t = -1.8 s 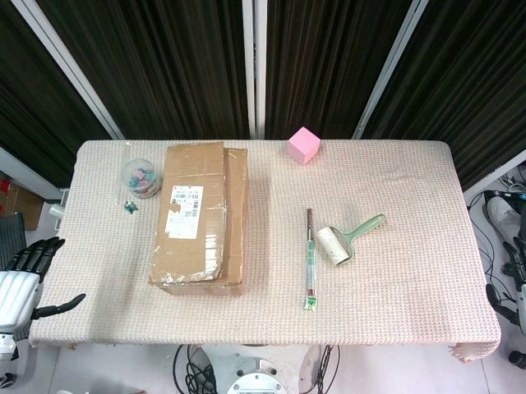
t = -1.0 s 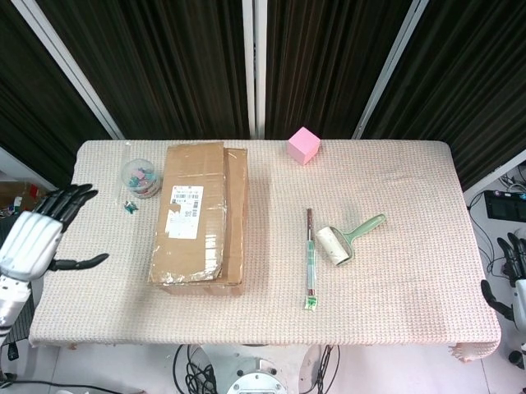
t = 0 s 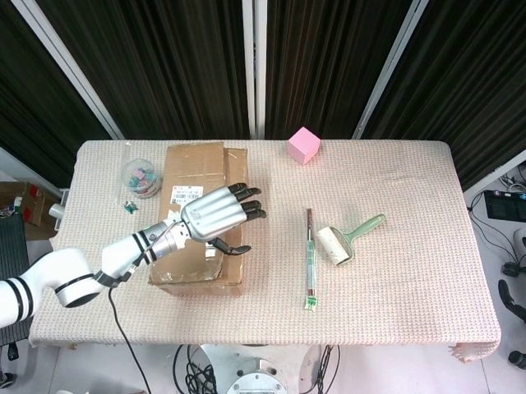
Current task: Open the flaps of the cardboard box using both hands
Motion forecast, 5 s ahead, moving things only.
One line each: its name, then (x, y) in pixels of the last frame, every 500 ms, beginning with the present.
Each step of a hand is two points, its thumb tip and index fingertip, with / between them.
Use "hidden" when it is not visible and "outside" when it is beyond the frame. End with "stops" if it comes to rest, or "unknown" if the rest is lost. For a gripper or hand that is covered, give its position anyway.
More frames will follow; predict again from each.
cardboard box: (200, 219) (200, 219) (200, 219) (199, 218) (191, 218) (187, 219) stops
left robot hand: (251, 248)/(266, 215) (243, 247)/(254, 221) (236, 247)/(242, 225) (220, 242)/(224, 221) (177, 224)/(178, 203) (113, 212)/(104, 189) (59, 250)/(37, 201) (44, 282)/(17, 228) (34, 284)/(15, 224) (26, 285)/(24, 219) (21, 287)/(32, 218)
right robot hand: (501, 280)/(524, 238) (504, 279)/(524, 240) (506, 278)/(524, 242) (504, 274)/(524, 238) (494, 271)/(519, 230) (478, 268)/(495, 226) (419, 250)/(413, 212) (301, 231)/(260, 189) (200, 253)/(168, 219) (160, 262)/(137, 238) (161, 263)/(146, 244)

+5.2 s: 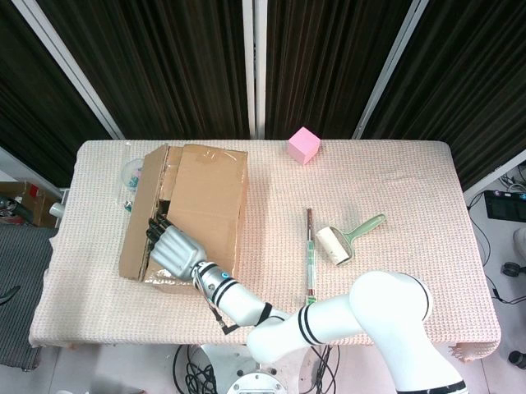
cardboard box: (187, 220) (193, 220) (192, 218) (192, 220) (214, 218) (204, 222) stops
left robot hand: (20, 287)/(33, 218) (23, 286)/(35, 220) (33, 282)/(37, 222) (46, 282)/(20, 227) (60, 279)/(36, 225) (63, 280)/(40, 226) (53, 284)/(28, 231) (46, 285)/(20, 232) (40, 285)/(13, 233) stops
right robot hand: (161, 263)/(150, 245) (165, 257)/(151, 228) (178, 240)/(167, 218) (228, 231)/(216, 209) (293, 222)/(282, 199) (275, 236)/(246, 204) (239, 254)/(213, 219) (229, 259)/(199, 222) (219, 257)/(190, 220) (214, 250)/(191, 217) (213, 235)/(192, 213)

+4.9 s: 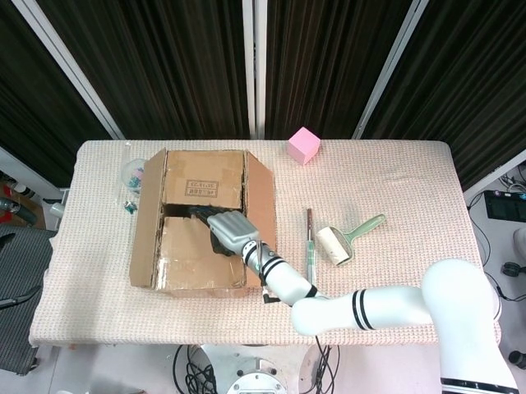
cardboard box: (204, 222) (204, 222) (205, 225) (205, 226) (205, 226) (205, 228) (205, 233) (205, 234) (205, 234) (205, 234) (204, 229)
left robot hand: (41, 286)/(15, 235) (45, 286)/(19, 234) (50, 286)/(25, 232) (55, 285)/(31, 230) (57, 284)/(34, 230) (57, 285)/(33, 230) (63, 280)/(40, 224) (101, 248)/(93, 184) (184, 215)/(197, 158) (197, 210)/(223, 169) (203, 173)/(218, 140)
right robot hand: (212, 238)/(193, 214) (217, 226)/(189, 209) (226, 221)/(195, 215) (229, 237)/(191, 237) (228, 256)/(183, 243) (223, 280)/(177, 267) (242, 266)/(197, 244) (329, 209)/(301, 168) (474, 222)/(474, 176) (506, 242)/(508, 193) (503, 243)/(503, 195)

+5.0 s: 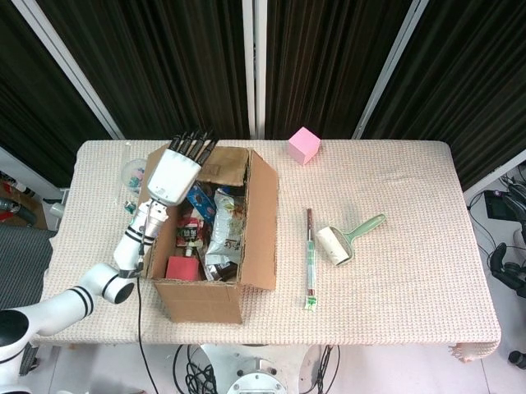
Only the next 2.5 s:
cardboard box: (204, 229) (204, 223) (205, 218) (205, 217) (205, 215) (204, 227)
left robot hand: (203, 171)/(218, 138) (195, 134)/(208, 93) (195, 119)/(205, 69) (198, 129)/(205, 72) (201, 119)/(209, 59) (194, 125)/(205, 61)
right robot hand: (503, 243)/(503, 195) (509, 246)/(514, 199) (511, 248)/(524, 205) (475, 259)/(524, 222) (479, 266)/(524, 230) (478, 263)/(524, 228)

